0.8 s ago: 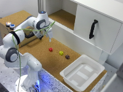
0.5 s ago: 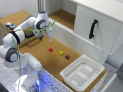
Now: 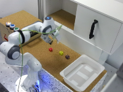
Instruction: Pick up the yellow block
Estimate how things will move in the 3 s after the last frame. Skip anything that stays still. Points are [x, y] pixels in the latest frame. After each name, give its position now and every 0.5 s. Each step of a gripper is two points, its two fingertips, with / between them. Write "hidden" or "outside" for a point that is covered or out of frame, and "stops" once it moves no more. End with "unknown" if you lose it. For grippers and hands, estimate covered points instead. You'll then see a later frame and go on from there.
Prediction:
gripper: [58, 41]/[53, 37] [64, 47]/[58, 43] [64, 50]/[59, 47] [65, 52]/[60, 49] [64, 53]/[59, 49] [64, 53]/[60, 49] [63, 52]/[61, 50]

